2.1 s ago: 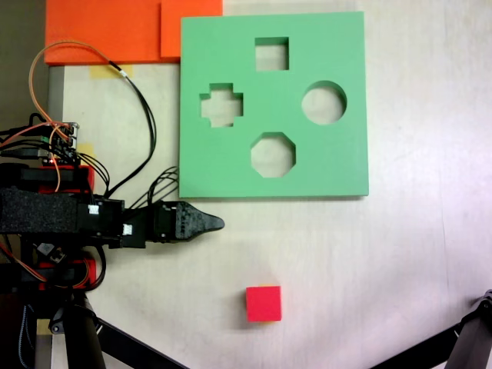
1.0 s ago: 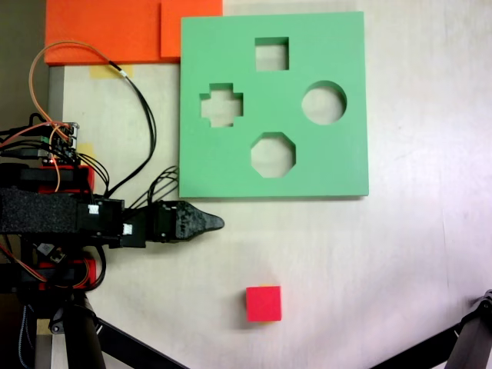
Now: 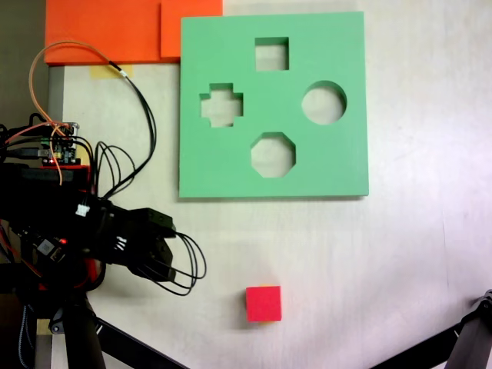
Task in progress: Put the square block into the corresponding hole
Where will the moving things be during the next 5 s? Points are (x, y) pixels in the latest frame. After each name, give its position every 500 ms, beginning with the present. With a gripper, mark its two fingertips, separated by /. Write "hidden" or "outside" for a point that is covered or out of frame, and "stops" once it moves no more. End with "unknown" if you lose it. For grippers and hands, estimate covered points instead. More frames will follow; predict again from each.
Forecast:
red square block: (264, 304) (264, 304) (264, 304) hidden hidden hidden hidden hidden (265, 262) (266, 174) (263, 96)
gripper: (173, 262)/(147, 234) (223, 284)/(161, 230) (252, 292)/(186, 234) (289, 302)/(227, 246) (288, 309)/(232, 253) (275, 299)/(237, 260) (262, 292)/(231, 259) (252, 286)/(227, 258) (253, 285)/(227, 257) (261, 191)/(224, 174) (281, 92)/(243, 85)

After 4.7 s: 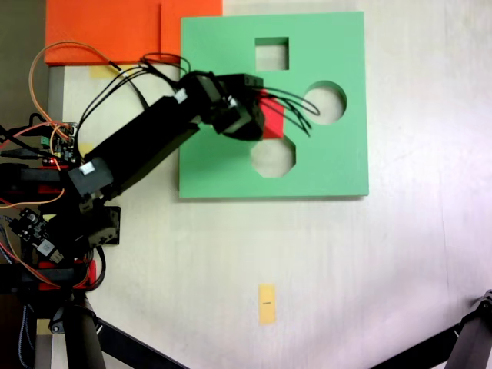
red square block: (266, 115) (261, 83) (261, 61) (266, 54) (271, 50) stops
gripper: (269, 134)/(230, 124) (272, 83)/(234, 78) (269, 82)/(231, 79) (276, 73)/(239, 70) (285, 65)/(248, 63) (287, 67)/(251, 65) (320, 60)/(254, 58) (309, 45)/(218, 51) (262, 208)/(216, 195) (268, 234)/(233, 226) (222, 221)/(189, 223)

